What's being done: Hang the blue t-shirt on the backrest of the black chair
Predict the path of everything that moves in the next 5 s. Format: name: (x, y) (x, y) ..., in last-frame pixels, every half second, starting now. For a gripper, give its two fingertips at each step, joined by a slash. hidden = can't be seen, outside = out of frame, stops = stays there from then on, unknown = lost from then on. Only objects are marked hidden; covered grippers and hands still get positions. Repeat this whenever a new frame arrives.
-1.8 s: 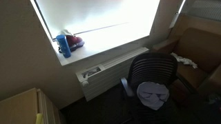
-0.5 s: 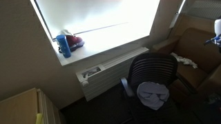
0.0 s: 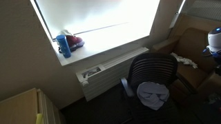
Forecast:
gripper: outside/(220, 74) (210, 73)/(209, 84) (196, 76)/(192, 86) (189, 80)/(185, 90) (178, 87)/(176, 97) (168, 92)/(166, 101) (167, 91)/(163, 99) (161, 95)/(157, 102) (158, 96)/(156, 99) (152, 88)/(152, 88) (151, 75)/(151, 76)

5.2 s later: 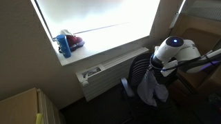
blue t-shirt: (152, 89) (153, 74) (164, 59) (180, 58) (178, 55) (169, 51) (164, 60) (157, 70) (161, 62) (162, 54) (162, 52)
gripper: (151, 69)/(151, 69) (159, 47)/(158, 47) (192, 14)/(192, 14) (205, 11)/(204, 11) (206, 2)/(205, 2) outside (176, 14)/(176, 13) (168, 33)/(168, 33) (170, 18)/(169, 18) (170, 3)/(170, 2) (168, 6)/(168, 5)

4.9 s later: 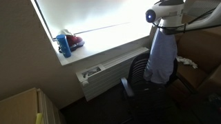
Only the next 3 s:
blue t-shirt: (162, 52) (161, 53) (161, 49) (161, 48) (160, 50) (159, 58) (159, 64)
gripper: (169, 4)/(169, 3) (166, 9)/(166, 8) (166, 5)/(166, 4) outside (163, 7)/(161, 4) (162, 13)/(160, 7) (163, 19)/(160, 9)

